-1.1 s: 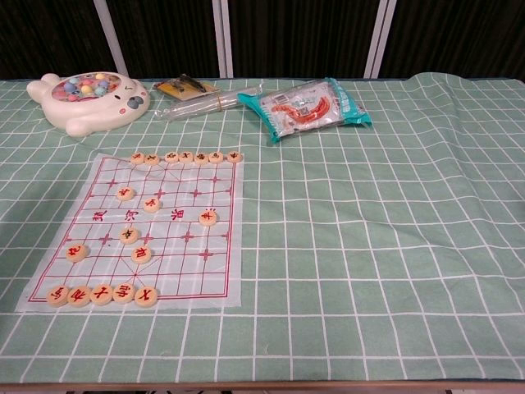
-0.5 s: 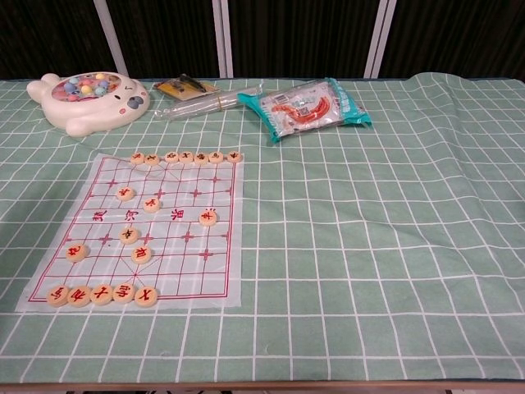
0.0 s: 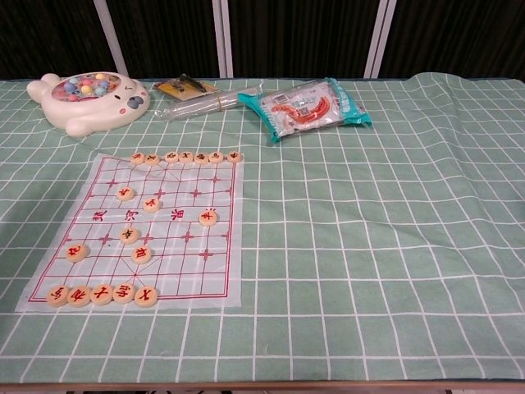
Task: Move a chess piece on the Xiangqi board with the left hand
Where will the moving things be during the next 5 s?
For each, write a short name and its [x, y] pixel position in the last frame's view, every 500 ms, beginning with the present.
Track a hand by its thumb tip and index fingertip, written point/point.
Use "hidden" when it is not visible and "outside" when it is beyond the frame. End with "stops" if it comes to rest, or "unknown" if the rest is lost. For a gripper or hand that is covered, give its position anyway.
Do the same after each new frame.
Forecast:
round wooden Xiangqi piece with red character: [208, 218] [208, 218] [208, 218] [208, 218] [208, 218] [208, 218] [208, 218] [208, 218] [206, 218] [203, 211] [175, 199]
left robot hand with orange fingertips: outside outside [0, 174]/[10, 130] [88, 178]/[104, 142] [162, 195]/[175, 163] [185, 213]/[196, 185] [200, 222]/[208, 201] [205, 227]/[212, 208] [205, 226]/[210, 211] [201, 219]/[207, 204] [172, 207]/[179, 191]

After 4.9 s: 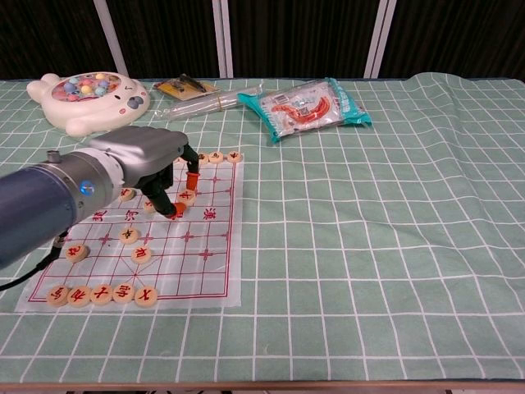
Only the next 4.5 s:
round wooden Xiangqi piece with red character: [186, 198] [128, 203] [121, 207] [131, 213] [133, 217] [132, 216] [128, 216] [129, 221] stops
left robot hand with orange fingertips: [184, 206]/[190, 190] [125, 213]/[133, 195] [118, 215]/[127, 199] [128, 222]/[136, 206] [130, 226]/[138, 209] [130, 225]/[136, 209] [126, 225]/[132, 208] [126, 223]/[133, 204] [114, 206]/[127, 170] [94, 185]/[117, 126]

